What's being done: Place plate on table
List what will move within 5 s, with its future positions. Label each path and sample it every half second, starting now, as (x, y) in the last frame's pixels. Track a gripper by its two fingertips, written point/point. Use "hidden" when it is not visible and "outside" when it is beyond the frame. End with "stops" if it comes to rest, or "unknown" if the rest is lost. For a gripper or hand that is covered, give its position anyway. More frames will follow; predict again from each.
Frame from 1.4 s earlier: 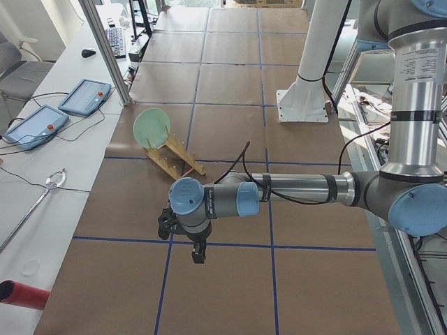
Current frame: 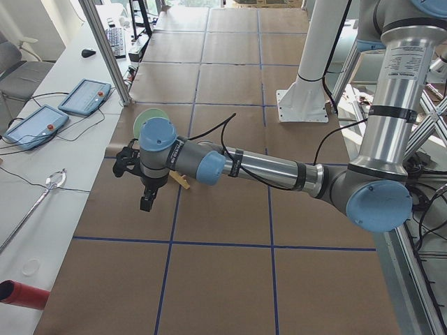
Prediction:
robot's left gripper: (150, 209)/(159, 185) (146, 178)/(151, 155) (151, 152)/(152, 129) (158, 135)/(153, 114) (158, 125)/(152, 105) (156, 123)/(151, 106) (153, 119)/(149, 105) (151, 117)/(149, 107) (151, 116)/(149, 107) (150, 116)/(148, 108) (149, 113)/(149, 111)

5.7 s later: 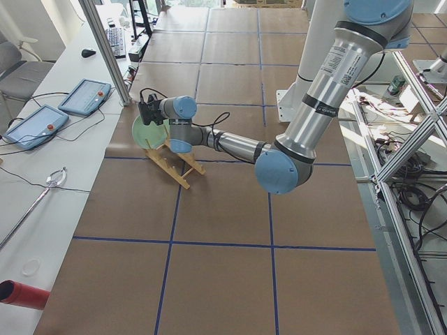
light green plate: (150, 128) (147, 127) (148, 124) (150, 120) (148, 117) (145, 110) (144, 99) (156, 86) (171, 78) (191, 89) (207, 101)
robot's left gripper: (147, 111)/(147, 110) (145, 110)/(145, 109) (146, 105)/(146, 105) (146, 103)/(146, 102) (144, 101)/(144, 100) (139, 94)/(139, 93) (140, 80)/(140, 80) (148, 61)/(147, 60) (171, 57)/(171, 57) (196, 75)/(196, 74) (214, 91)/(214, 91)

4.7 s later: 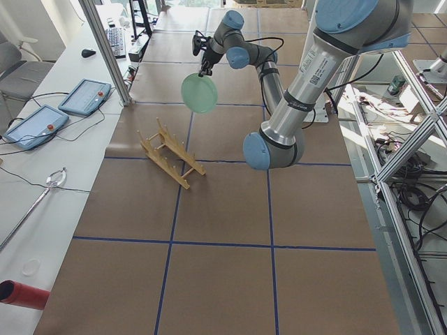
light green plate: (199, 93) (213, 108) (219, 116) (221, 121) (223, 124) (224, 127) stops
robot's left gripper: (205, 81)/(205, 80) (219, 97)/(219, 96) (226, 106)/(226, 106) (229, 113)/(229, 113) (227, 113)/(231, 110) (226, 104)/(232, 97) (205, 96)/(212, 87) (176, 99)/(186, 89) (156, 129)/(169, 117) (156, 203)/(170, 183) (183, 249)/(193, 224)

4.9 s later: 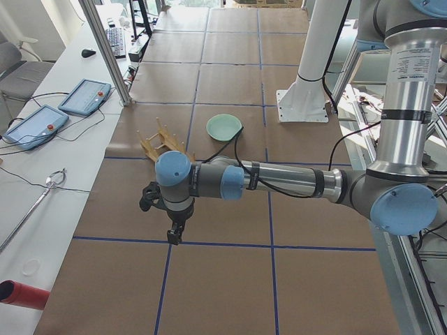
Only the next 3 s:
robot's left gripper: (178, 239)/(189, 215) (187, 258)/(195, 232) stops

